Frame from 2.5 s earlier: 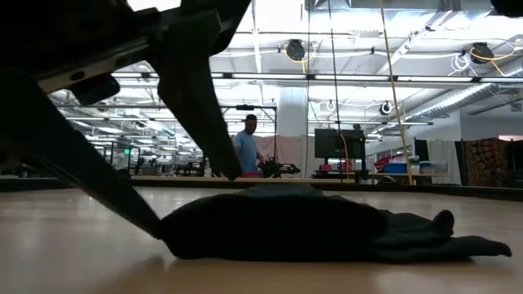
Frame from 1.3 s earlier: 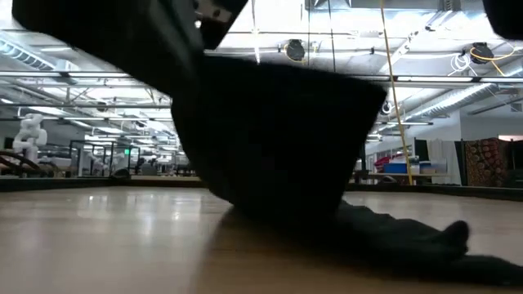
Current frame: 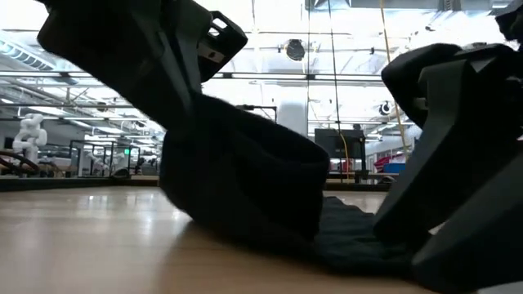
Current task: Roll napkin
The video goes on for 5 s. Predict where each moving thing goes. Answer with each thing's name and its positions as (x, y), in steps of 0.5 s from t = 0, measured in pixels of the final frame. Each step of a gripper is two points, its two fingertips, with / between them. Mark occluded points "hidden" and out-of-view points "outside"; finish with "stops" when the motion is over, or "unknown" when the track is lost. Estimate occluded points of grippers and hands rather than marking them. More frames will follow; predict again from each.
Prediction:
black cloth napkin: (288, 196) (279, 194) (311, 167) (295, 204) (297, 204) (306, 204) (309, 204) (301, 212) stops
robot's left gripper: (199, 134)/(197, 134) (151, 140)/(148, 140) (221, 126)/(220, 124) (204, 217)/(204, 217) (216, 213)/(216, 213) (221, 213)/(221, 212) (225, 212)/(225, 212) (227, 213)/(227, 212) (202, 157)/(190, 138) (208, 146)/(179, 160) (226, 187)/(186, 222)
robot's right gripper: outside/(368, 283) outside (400, 125)/(399, 126) (328, 177)/(328, 177) (336, 205)/(335, 204) (363, 153)/(351, 154) (359, 195)/(343, 170) (313, 254)/(311, 227) (316, 261)/(315, 241) (315, 261)/(314, 243) (315, 264)/(314, 247)

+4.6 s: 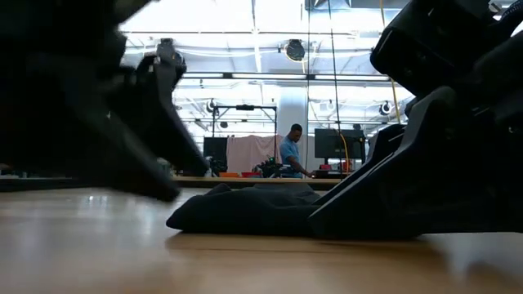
black cloth napkin: (296, 212) (297, 213) (298, 213) (299, 212) (300, 212) (284, 211) (257, 211) (229, 209) (214, 192) (211, 185) (235, 192)
robot's left gripper: (208, 168)/(178, 192) (235, 176)/(189, 213) (229, 217)/(191, 249) (212, 237)/(200, 246) (196, 244)/(191, 246) (170, 253)/(166, 253) (136, 266)/(130, 266) (100, 202)/(52, 203) (116, 111)/(18, 111) (151, 186)/(94, 231) (117, 234)/(114, 236)
robot's right gripper: (313, 261)/(313, 243) (315, 264)/(314, 247) (315, 265)/(314, 248) (384, 160)/(344, 154) (475, 213)/(394, 166) (424, 273)/(368, 221) (356, 276)/(350, 268) (338, 276)/(338, 276) (309, 246)/(309, 248) (309, 244)/(310, 246) (310, 240)/(311, 243)

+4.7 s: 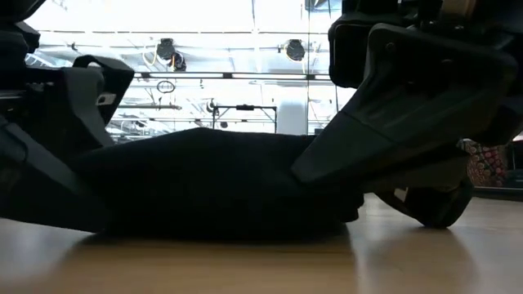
black cloth napkin: (212, 185) (250, 198) (286, 203) (300, 202) (301, 202) (295, 205) (292, 211) (288, 210) (284, 207) (288, 211) (292, 215)
robot's left gripper: (142, 199)/(109, 222) (124, 254)/(121, 255) (169, 244)/(168, 243) (199, 236)/(199, 234) (199, 231)/(200, 228) (199, 232)/(199, 229) (210, 232)/(211, 226) (146, 191)/(109, 138) (185, 68)/(120, 65) (202, 156)/(157, 200) (216, 183)/(178, 229)
robot's right gripper: (309, 244)/(310, 246) (381, 244)/(373, 260) outside/(458, 142) (435, 221)/(381, 172) (391, 243)/(356, 197) (371, 277)/(345, 227) (373, 287)/(358, 260) (375, 291)/(366, 275) (365, 286)/(360, 275) stops

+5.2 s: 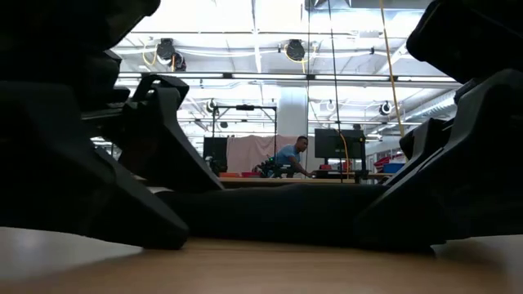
black cloth napkin: (293, 216) (293, 214) (293, 213) (289, 210) (284, 207) (279, 205) (276, 206) (276, 205) (269, 204) (265, 202) (267, 200)
robot's left gripper: (222, 204)/(186, 245) (229, 225)/(217, 241) (218, 230)/(216, 230) (190, 232)/(189, 228) (182, 212)/(182, 206) (191, 203)/(192, 196) (196, 202)/(197, 196) (215, 202)/(215, 174) (217, 119)/(185, 82) (186, 158)/(138, 192) (202, 177)/(167, 212)
robot's right gripper: (368, 292)/(362, 281) (368, 291)/(362, 280) (396, 273)/(380, 257) (518, 184)/(442, 160) (425, 242)/(377, 187) (355, 243)/(334, 198) (322, 252)/(320, 234) (325, 252)/(325, 251) (328, 265)/(328, 265) (321, 263)/(321, 263) (321, 263)/(321, 263)

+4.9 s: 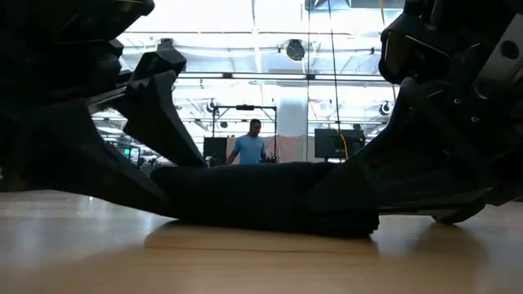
black cloth napkin: (266, 199) (268, 201) (288, 205) (286, 203) (271, 200) (263, 203) (270, 207) (270, 205) (270, 205) (272, 207) (279, 208)
robot's left gripper: (204, 170)/(170, 208) (203, 199)/(186, 214) (206, 223)/(202, 224) (192, 217)/(188, 213) (189, 195)/(187, 188) (186, 197)/(185, 190) (207, 207)/(205, 198) (207, 154)/(179, 112) (220, 141)/(175, 151) (222, 183)/(170, 217) (211, 210)/(194, 220)
robot's right gripper: (321, 263)/(321, 263) (320, 263)/(321, 263) (360, 250)/(345, 228) (406, 203)/(373, 171) (335, 214)/(323, 169) (322, 241)/(317, 209) (326, 257)/(324, 236) (329, 256)/(328, 248) (332, 261)/(331, 253) stops

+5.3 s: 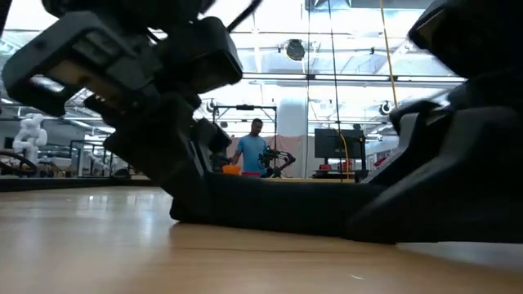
black cloth napkin: (283, 208) (286, 203) (289, 197) (291, 193) (292, 195) (294, 196) (293, 197) (291, 199) (289, 202) (288, 205) (292, 206)
robot's left gripper: (206, 219)/(203, 219) (188, 207)/(185, 202) (199, 186)/(198, 178) (206, 189)/(205, 181) (207, 197)/(206, 189) (209, 201)/(208, 193) (203, 206)/(196, 182) (219, 126)/(169, 100) (227, 166)/(181, 202) (236, 193)/(205, 231) (241, 206)/(220, 233)
robot's right gripper: (352, 260)/(344, 241) (423, 204)/(386, 170) (358, 209)/(340, 167) (324, 221)/(319, 189) (344, 220)/(343, 179) (331, 243)/(330, 221) (338, 251)/(338, 250) (336, 255)/(336, 255) (332, 266)/(333, 265) (334, 270)/(334, 269) (337, 280)/(337, 280)

